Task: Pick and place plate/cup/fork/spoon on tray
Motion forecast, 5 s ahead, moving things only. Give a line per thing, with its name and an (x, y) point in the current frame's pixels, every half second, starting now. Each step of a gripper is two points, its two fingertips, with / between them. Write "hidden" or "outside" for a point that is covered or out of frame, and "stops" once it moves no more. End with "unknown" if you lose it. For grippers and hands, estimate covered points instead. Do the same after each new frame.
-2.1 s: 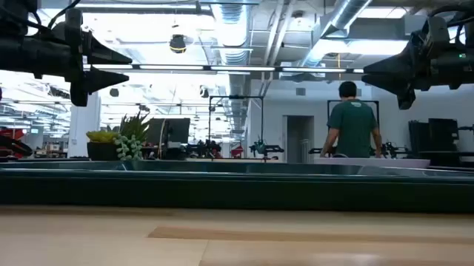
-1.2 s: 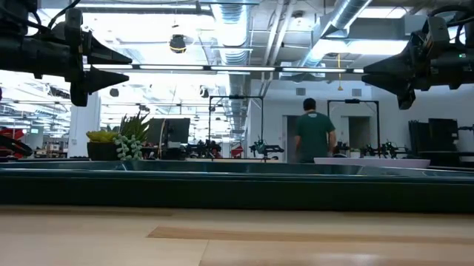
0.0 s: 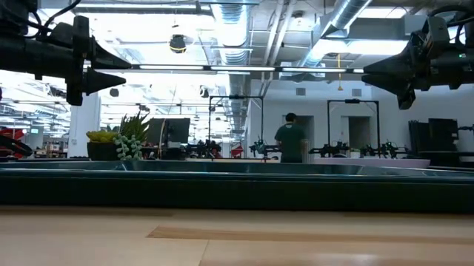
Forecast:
robot's left gripper: (126, 81)/(130, 68) (124, 80)/(128, 63) (139, 27)/(139, 6) (192, 13)/outside (244, 44)/(256, 24) (239, 50)/(248, 30) (239, 50)/(248, 30) (239, 50)/(248, 29) (242, 46)/(251, 23) (242, 46)/(251, 24) (241, 50)/(251, 29)
robot's right gripper: (364, 74)/(362, 83) (363, 73)/(362, 85) (363, 57)/(364, 68) (367, 42)/(369, 59) (355, 45)/(362, 56) (441, 27)/(444, 44) outside outside outside outside outside

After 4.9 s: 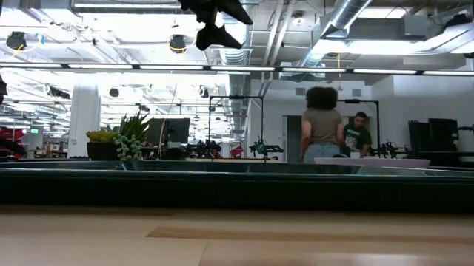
blue plastic cup: hidden hidden hidden hidden (389, 92) (353, 117) (324, 137) (324, 138) (324, 139) (322, 139) (312, 138)
robot's left gripper: (242, 47)/(251, 26) (241, 52)/(251, 31) (241, 52)/(252, 30) (226, 17)/outside (210, 56)/(219, 35) (210, 55)/(219, 34) (210, 56)/(219, 35) (222, 57)/(232, 36) (288, 78)/(299, 59) (301, 122)/(313, 112) (297, 126)/(304, 122)
robot's right gripper: outside outside outside outside (381, 94)/(381, 95) (325, 124)/(325, 124) (322, 128)/(321, 129) (315, 60)/(316, 70) (351, 29)/(353, 39) (353, 28)/(355, 38) (355, 30)/(357, 38)

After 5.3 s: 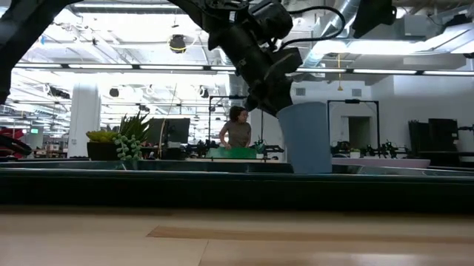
blue plastic cup: (306, 137) (231, 86) (162, 132) (159, 134) (156, 137) stops
robot's left gripper: (296, 125)/(296, 124) (224, 71)/(224, 71) (159, 109)/(159, 109) (149, 120)/(149, 120) (147, 121)/(153, 119) (158, 93)/(169, 85) (159, 74)/(170, 64) (145, 69)/(157, 60) (143, 69)/(155, 61) (174, 86)/(183, 82) (211, 141)/(213, 141)
robot's right gripper: (355, 30)/(357, 38) (358, 32)/(359, 39) (358, 32)/(359, 39) (358, 32)/(359, 39) (358, 32)/(359, 39) (338, 26)/(339, 33) (256, 73)/(264, 78) (237, 144)/(244, 144) (246, 152)/(250, 151) (281, 113)/(281, 117) (306, 34)/(308, 45)

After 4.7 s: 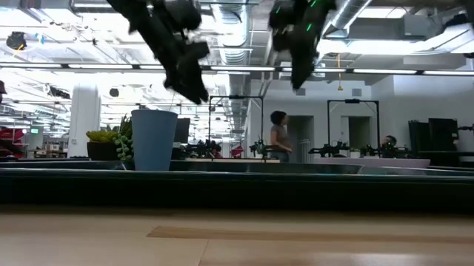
robot's left gripper: (202, 107)/(207, 104) (217, 146)/(215, 147) (208, 169)/(203, 171) (202, 170)/(202, 171) (231, 116)/(231, 116) outside outside outside outside outside outside
robot's right gripper: (295, 78)/(297, 85) (312, 17)/(313, 30) (318, 12)/(319, 26) (319, 6)/(319, 21) outside outside outside outside outside outside outside

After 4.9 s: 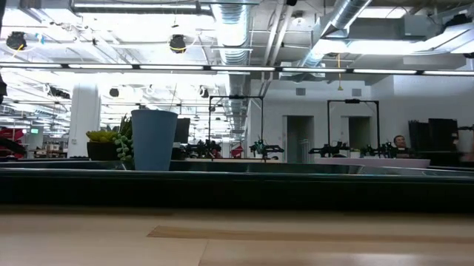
metal fork with red handle: hidden hidden (307, 14) (306, 34) (285, 48) (261, 42) (250, 37) (244, 32) (255, 32) (282, 46) (325, 68)
robot's left gripper: outside outside (269, 8)/outside (258, 31)/(261, 11) (278, 45)/(280, 21) (284, 43)/(284, 16) (282, 52)/(283, 26) (282, 51)/(284, 35) (287, 46)/(287, 46) (302, 50)/(302, 50) (299, 76)/(299, 76)
robot's right gripper: outside outside outside (371, 42)/(371, 42) (323, 50)/(323, 50) (300, 43)/(300, 43) (293, 42)/(293, 42) (289, 37)/(289, 38) (292, 32)/(291, 38) outside outside

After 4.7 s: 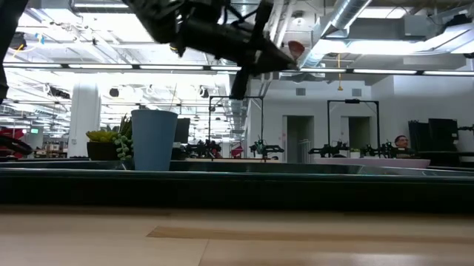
metal fork with red handle: (295, 55) (346, 78) (383, 102) (366, 135) (349, 161) (336, 164) (329, 167) stops
robot's left gripper: (297, 66)/(297, 66) (340, 85)/(340, 85) (346, 97)/(346, 97) (333, 120)/(333, 120) (334, 139)/(334, 139) (325, 157)/(330, 153) (314, 164)/(329, 152) (301, 128)/(314, 117) (271, 74)/(274, 70) (257, 47)/(257, 46) (255, 45)/(256, 45)
robot's right gripper: outside outside outside outside outside outside outside (366, 11)/(366, 22) (360, 111)/(360, 111) (353, 157)/(353, 157) (346, 175)/(346, 176)

